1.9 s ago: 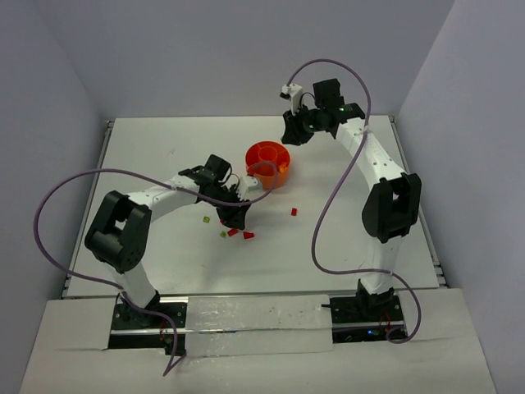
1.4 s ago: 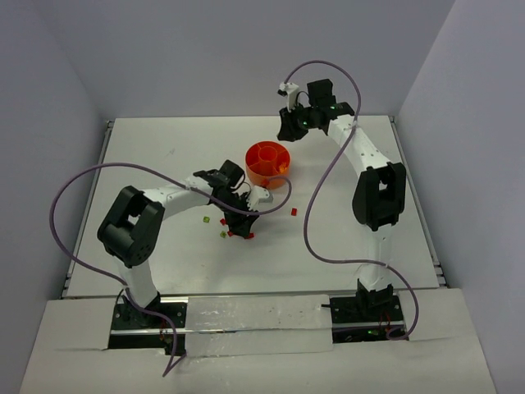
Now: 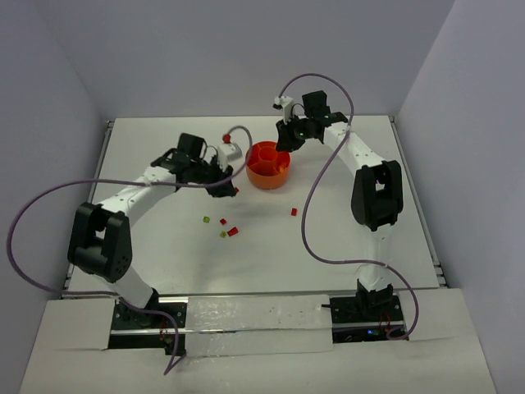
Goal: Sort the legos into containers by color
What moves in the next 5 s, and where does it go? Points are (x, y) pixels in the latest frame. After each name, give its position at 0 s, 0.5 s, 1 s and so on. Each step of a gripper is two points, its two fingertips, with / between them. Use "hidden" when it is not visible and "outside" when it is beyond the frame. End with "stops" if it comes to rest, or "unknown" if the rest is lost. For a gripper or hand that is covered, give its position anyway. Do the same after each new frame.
red sloped lego: (235, 190) (231, 172) (228, 154) (231, 145) hidden hidden hidden hidden hidden hidden hidden
robot's left gripper: (234, 191)/(236, 194) (226, 167)/(228, 169) (227, 156)/(229, 158) (234, 145)/(237, 146) (242, 148)/(244, 149) (250, 151)/(252, 152) (250, 137)/(255, 140) (198, 129)/(203, 130) (168, 145)/(173, 143) stops
robot's right gripper: (276, 149)/(279, 147) (276, 148)/(279, 146) (276, 148)/(281, 143) (273, 146)/(286, 136) (284, 141)/(302, 129) (286, 156)/(304, 145) (285, 162)/(301, 150) (238, 211)/(241, 196) (220, 231)/(224, 220) (219, 237)/(223, 226) (220, 238)/(222, 232)

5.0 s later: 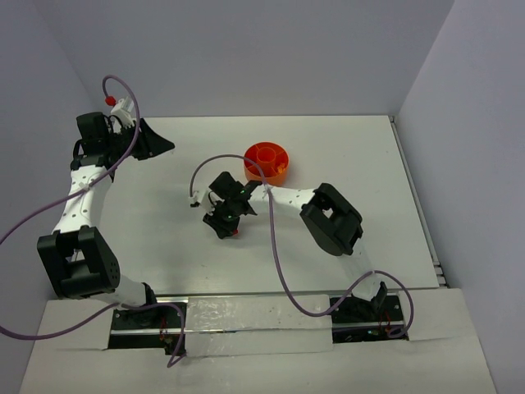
long red lego: (234, 232) (236, 231) (238, 231) (238, 231) (238, 231) (238, 231) (238, 231) hidden (242, 188) (248, 144) hidden
robot's left gripper: (168, 145)/(174, 144) (167, 150)/(173, 149) (206, 179)/(212, 182) (229, 200)/(236, 205) (235, 208)/(242, 215) (233, 213)/(240, 221) (237, 224)/(243, 232) (240, 234)/(242, 237) (237, 178)/(238, 180) (252, 147)/(254, 148) (253, 147)/(255, 148)
robot's right gripper: (220, 238)/(222, 232) (229, 211)/(231, 207) (262, 135)/(265, 132) (271, 140)/(274, 138) (270, 143)/(274, 142) (267, 145)/(278, 141) (265, 143)/(282, 136) (271, 131)/(291, 124) (287, 142)/(308, 134) (293, 149)/(315, 139) (293, 148)/(315, 138)

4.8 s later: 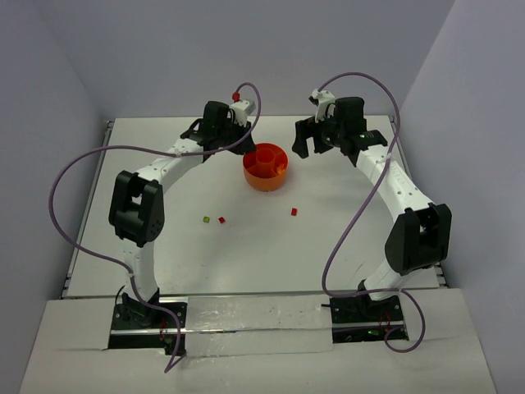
robot's left gripper: (253, 148)/(255, 148) (247, 139)/(253, 141) (235, 135)/(242, 137) (142, 119)/(151, 117) (153, 141)/(160, 138) (153, 142)/(161, 139) (153, 142)/(161, 140) (154, 143)/(162, 141) (176, 145)/(184, 144) (194, 156)/(203, 158) (202, 174)/(211, 178)
robot's right gripper: (293, 148)/(315, 138) (293, 149)/(315, 139) (277, 151)/(298, 138) (216, 213)/(223, 196) (205, 219)/(212, 202) (201, 223)/(206, 210) (203, 222)/(206, 214) (216, 211)/(217, 207) (246, 125)/(249, 123) (264, 129)/(267, 127) (266, 138)/(269, 136)

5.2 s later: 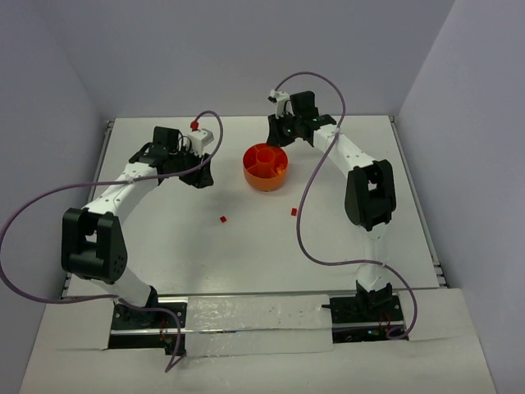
robot's left gripper: (204, 177)/(213, 183) (207, 194)/(215, 201) (217, 208)/(223, 217) (223, 216)/(228, 224) (225, 217)/(226, 220) (250, 143)/(252, 145) (253, 150)/(256, 151) (253, 141)/(258, 144) (238, 132)/(246, 136) (220, 134)/(229, 138) (220, 135)/(229, 139)
robot's right gripper: (268, 143)/(271, 142) (265, 145)/(275, 140) (266, 139)/(281, 133) (284, 138)/(303, 132) (296, 157)/(314, 150) (305, 191)/(322, 182) (305, 197)/(322, 187) (304, 198)/(320, 188) (290, 219)/(301, 206) (288, 222)/(298, 208) (291, 219)/(295, 208)

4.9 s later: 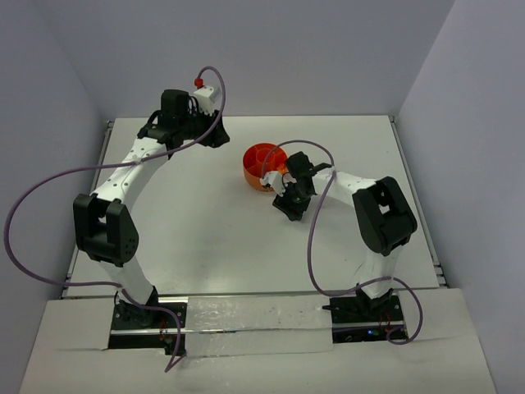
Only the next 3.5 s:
robot's left gripper: (220, 135)/(229, 139) (220, 135)/(229, 139) (196, 136)/(213, 139) (184, 131)/(202, 132) (184, 131)/(201, 133) (183, 131)/(202, 133) (183, 131)/(202, 133) (172, 148)/(194, 151)
robot's right gripper: (291, 220)/(296, 207) (293, 217)/(295, 211) (260, 180)/(262, 174) (246, 170)/(248, 164) (246, 162)/(249, 156) (250, 159)/(255, 151) (246, 156)/(255, 140) (275, 137)/(297, 121)

